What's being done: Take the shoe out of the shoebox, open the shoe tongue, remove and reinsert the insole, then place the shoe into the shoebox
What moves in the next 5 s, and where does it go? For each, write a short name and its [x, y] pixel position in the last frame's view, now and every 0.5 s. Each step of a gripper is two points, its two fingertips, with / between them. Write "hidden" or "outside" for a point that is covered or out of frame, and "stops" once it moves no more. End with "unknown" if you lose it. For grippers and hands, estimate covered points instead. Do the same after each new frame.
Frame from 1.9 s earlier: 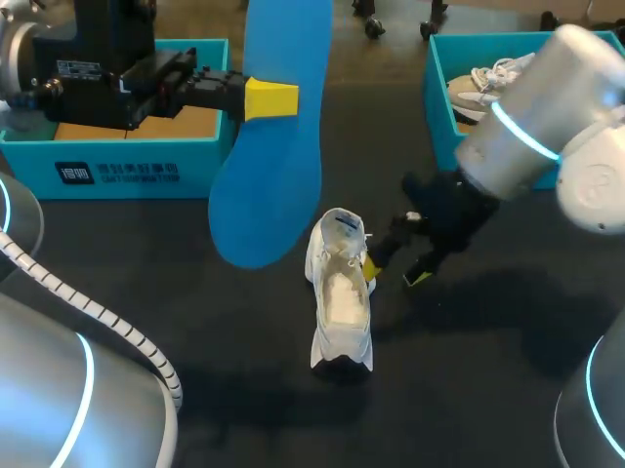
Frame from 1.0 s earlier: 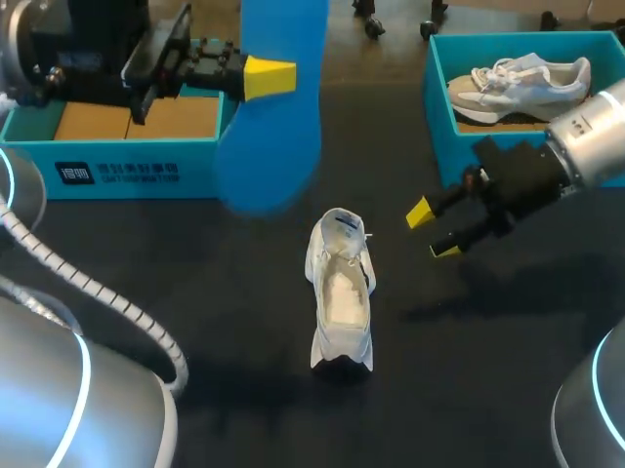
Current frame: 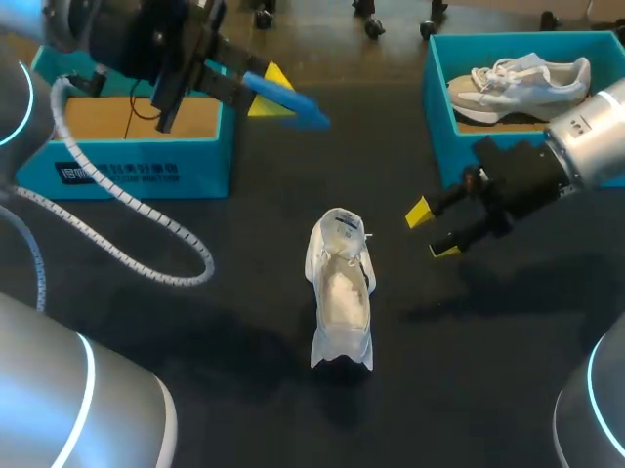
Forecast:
black and blue insole: [287, 101] [287, 123] [295, 135] [295, 145] [294, 156] [294, 167] [303, 189] [312, 207] [319, 214] [330, 210] [339, 207]
robot's left gripper: [300, 106]/[298, 111] [298, 124]/[296, 129] [306, 139]/[305, 143] [302, 162]/[302, 166] [305, 156]/[304, 160] [305, 183]/[305, 185] [312, 205]/[312, 207] [324, 217]/[324, 219] [332, 226]/[332, 228] [344, 227]/[343, 228] [353, 222]/[353, 224]
robot's right gripper: [410, 227]/[431, 252] [410, 227]/[431, 252] [410, 227]/[431, 252] [410, 227]/[431, 252] [409, 227]/[431, 252] [409, 227]/[431, 252] [406, 211]/[425, 239] [400, 198]/[418, 226] [385, 186]/[401, 215] [365, 175]/[378, 204] [353, 177]/[364, 207]

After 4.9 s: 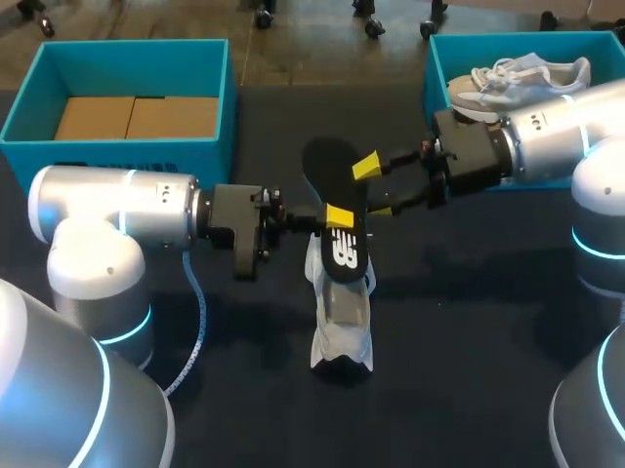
black and blue insole: [339, 207] [339, 207] [339, 206] [338, 204] [341, 207] [350, 214] [349, 222] stops
robot's left gripper: [352, 222]/[352, 223] [355, 222]/[354, 224] [353, 223]/[353, 225] [353, 224]/[352, 225] [348, 218]/[345, 231] [317, 186]/[299, 221] [302, 135]/[271, 176] [319, 109]/[272, 143] [338, 104]/[278, 124] [357, 100]/[292, 105] [360, 76]/[296, 89]
robot's right gripper: [355, 177]/[366, 207] [348, 186]/[354, 203] [342, 190]/[346, 204] [338, 195]/[339, 196] [341, 197]/[341, 198] [350, 205]/[350, 207] [349, 213]/[350, 214] stops

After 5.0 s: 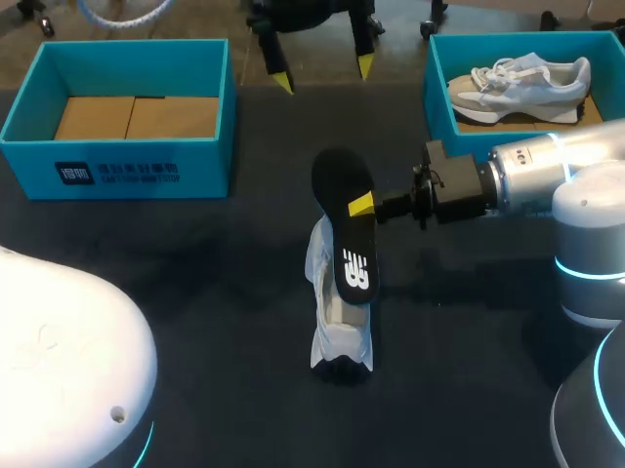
black and blue insole: [349, 223] [349, 223] [349, 223] [349, 223] [346, 216] [341, 205] [340, 205] [340, 205] [340, 205] [341, 205] [334, 210]
robot's left gripper: [360, 76]/[296, 89] [339, 93]/[281, 115] [318, 116]/[268, 147] [304, 122]/[271, 163] [290, 127]/[278, 168] [296, 150]/[286, 190] [314, 155]/[308, 187] [330, 163]/[326, 181] [335, 167]/[333, 182] [339, 174]/[338, 177] [335, 177]/[334, 180]
robot's right gripper: [350, 213]/[350, 214] [350, 213]/[350, 214] [350, 213]/[350, 214] [350, 213]/[350, 214] [350, 213]/[350, 214] [342, 195]/[342, 197] [341, 195]/[341, 197] [341, 196]/[341, 197] [341, 196]/[342, 197] [342, 195]/[342, 197] [348, 198]/[350, 209]

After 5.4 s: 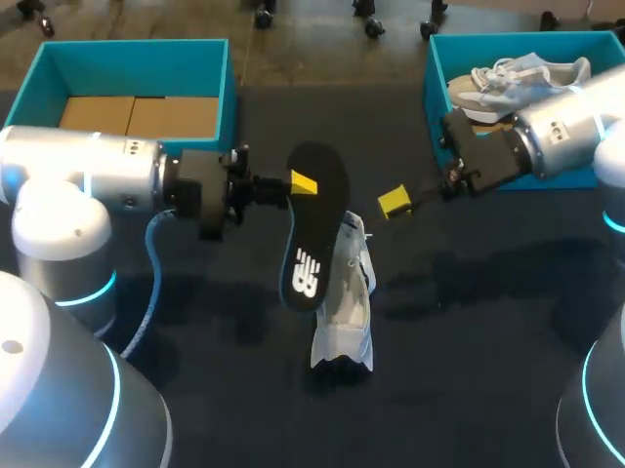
black and blue insole: [313, 223] [277, 226] [285, 242] [281, 256] [279, 314] [285, 332] [292, 337] [299, 342] [301, 347] [303, 352] [313, 349]
robot's left gripper: [316, 190]/[316, 193] [283, 192]/[282, 194] [298, 209]/[297, 213] [296, 209]/[295, 213] [298, 282]/[297, 286] [295, 295]/[294, 299] [306, 314]/[305, 318] [313, 311]/[312, 315] [313, 313]/[312, 317] [313, 326]/[312, 330] [330, 325]/[329, 329]
robot's right gripper: [380, 209]/[383, 214] [396, 208]/[397, 211] [397, 245]/[399, 227] [398, 261]/[399, 226] [405, 307]/[397, 262] [403, 314]/[394, 268] [401, 335]/[395, 286] [401, 338]/[395, 289] [399, 341]/[393, 292] [395, 337]/[391, 289] [390, 337]/[386, 290]

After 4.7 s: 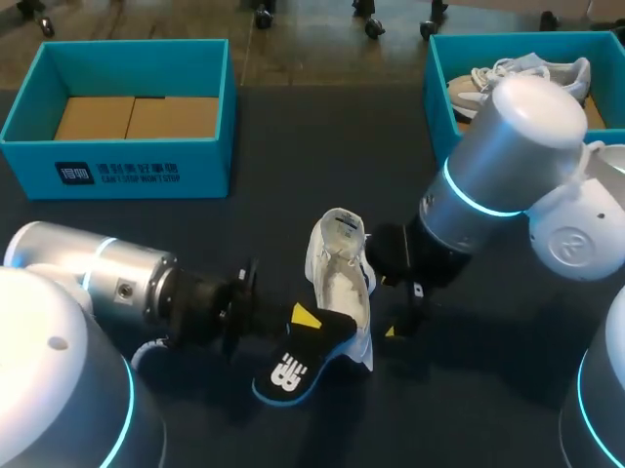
black and blue insole: [304, 354] [319, 346] [330, 337] [337, 328] [340, 320] [341, 319] [345, 317] [345, 324] [345, 323] [345, 313] [346, 309]
robot's left gripper: [319, 328]/[318, 332] [333, 323]/[333, 327] [338, 316]/[338, 320] [342, 310]/[341, 314] [342, 309]/[342, 313] [340, 309]/[339, 313] [343, 310]/[342, 313] [340, 301]/[337, 318] [349, 303]/[344, 324] [345, 310]/[344, 314] [338, 309]/[338, 313]

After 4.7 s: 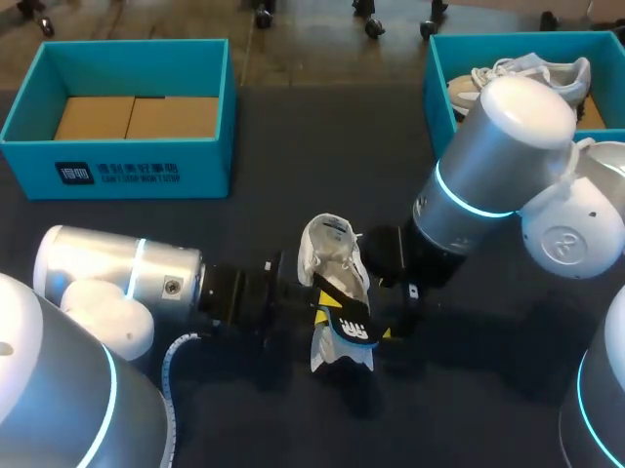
black and blue insole: [346, 309] [346, 309] [346, 307] [343, 301] [340, 297] [342, 301] [340, 297] stops
robot's left gripper: [340, 308]/[339, 312] [341, 308]/[340, 312] [355, 292]/[350, 316] [349, 305]/[348, 309] [340, 308]/[340, 311] [348, 298]/[344, 321] [346, 311]/[345, 313] [341, 306]/[340, 309] [346, 306]/[345, 314] [335, 310]/[334, 313] [339, 305]/[337, 319]

